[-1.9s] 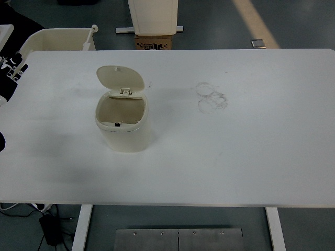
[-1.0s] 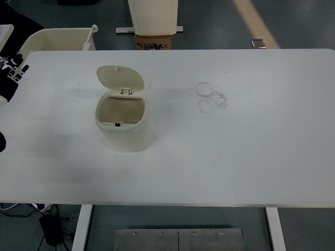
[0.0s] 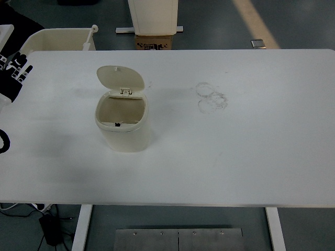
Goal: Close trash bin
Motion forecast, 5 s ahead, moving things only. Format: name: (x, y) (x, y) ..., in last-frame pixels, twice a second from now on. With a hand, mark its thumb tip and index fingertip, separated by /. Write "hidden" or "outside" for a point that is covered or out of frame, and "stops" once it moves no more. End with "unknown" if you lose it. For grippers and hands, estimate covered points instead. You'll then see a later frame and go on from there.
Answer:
cream trash bin lid: (120, 79) (120, 79) (120, 79) (120, 79) (120, 79) (120, 79) (120, 79) (120, 79) (120, 83) (121, 97) (121, 103)
black and white robot hand: (32, 66)/(26, 60) (30, 67)/(25, 61) (34, 55)/(28, 48) (50, 33)/(46, 24) (85, 21)/(79, 13) (99, 34)/(92, 24) (107, 50)/(100, 37) (113, 69)/(107, 52) (117, 93)/(115, 70) (122, 114)/(119, 92) (126, 123)/(122, 101)

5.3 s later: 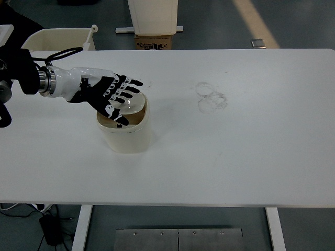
black and white robot hand: (128, 124)/(125, 102) (124, 131)/(121, 108) (123, 133)/(120, 110) (122, 135)/(119, 113) (122, 136)/(119, 114) (120, 114)/(116, 94) (116, 50)/(109, 34) outside outside (18, 23)/(18, 12) (8, 45)/(5, 31)

